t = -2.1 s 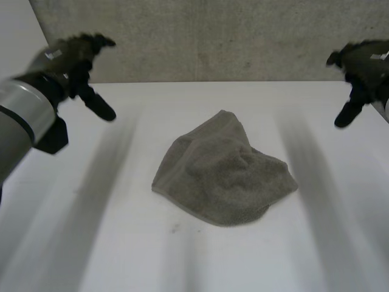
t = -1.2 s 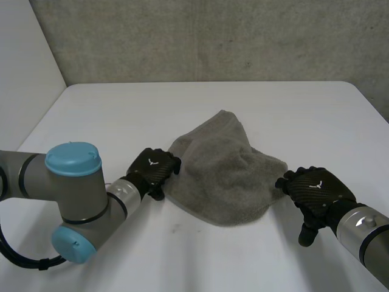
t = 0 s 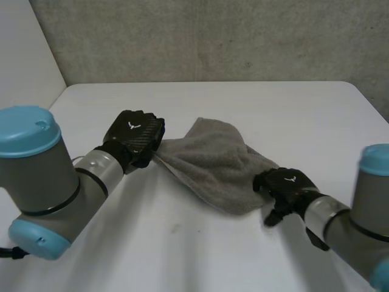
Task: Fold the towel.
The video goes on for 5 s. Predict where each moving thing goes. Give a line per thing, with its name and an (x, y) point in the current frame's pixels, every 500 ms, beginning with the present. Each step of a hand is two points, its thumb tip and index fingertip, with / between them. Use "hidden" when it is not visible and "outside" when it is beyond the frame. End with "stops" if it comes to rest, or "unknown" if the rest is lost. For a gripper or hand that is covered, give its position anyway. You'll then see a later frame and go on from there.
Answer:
grey towel: (218, 165) (222, 162) (217, 166) (204, 177) (205, 182) (206, 187) (210, 200) (210, 200) (211, 200) (208, 192) (216, 107)
left hand: (148, 161)/(156, 148) (141, 152)/(149, 141) (126, 162)/(134, 153) (114, 169)/(121, 160) (125, 187)/(132, 179) (138, 198)/(147, 185) (161, 177)/(177, 135) (207, 246)/(210, 182) (207, 233)/(204, 208) (166, 215)/(169, 199) outside
right hand: (269, 222)/(257, 187) (281, 137)/(273, 120) (253, 122)/(239, 102) (257, 171)/(238, 126) (251, 186)/(233, 154) (245, 195)/(228, 175) (241, 181)/(225, 164) (235, 181)/(226, 169) (241, 177)/(233, 164) (250, 195)/(238, 182) outside

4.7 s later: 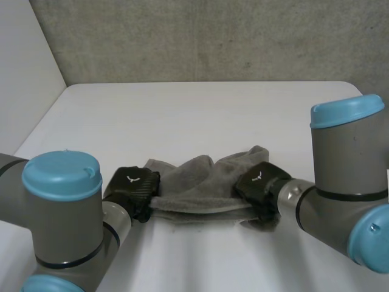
grey towel: (207, 189) (222, 52) (187, 135) (179, 153) (177, 155) (167, 135) (168, 134) (168, 134) (166, 136) (169, 150) (170, 159)
left hand: (148, 215)/(154, 198) outside (137, 185)/(144, 170) (145, 151)/(155, 136) (155, 108)/(168, 92) (146, 64)/(159, 49) (146, 64)/(160, 49) (148, 63)/(163, 48) (148, 67)/(164, 52) (127, 96)/(140, 83) (110, 118)/(120, 106)
right hand: (253, 208)/(239, 195) outside (238, 182)/(216, 158) (243, 182)/(231, 150) (249, 182)/(249, 140) (229, 180)/(235, 139) (230, 190)/(234, 146) (228, 189)/(230, 147) (224, 158)/(220, 127) (245, 167)/(236, 132) (260, 174)/(247, 139)

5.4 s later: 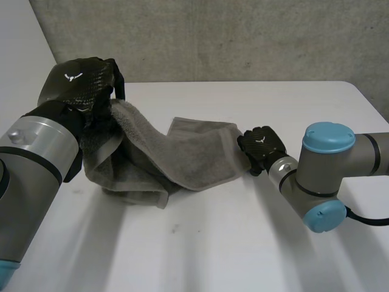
grey towel: (167, 156) (166, 155) (182, 156) (201, 177) (187, 54) (188, 127) (190, 155) (190, 157) (189, 159) (186, 161) (185, 162)
left hand: (109, 111)/(120, 99) (108, 112)/(119, 100) (99, 122)/(111, 114) (105, 142)/(114, 134) (87, 49)/(94, 37) (109, 156)/(116, 138) (114, 194)/(120, 165) (111, 201)/(117, 160) (108, 207)/(113, 158) (97, 221)/(105, 176) (88, 230)/(97, 193)
right hand: (253, 172)/(243, 148) (252, 160)/(243, 141) (325, 101)/(313, 85) (317, 119)/(301, 106) (322, 31)/(312, 23) (305, 148)/(290, 128) (309, 178)/(297, 158) (320, 170)/(312, 156) (329, 164)/(325, 154) stops

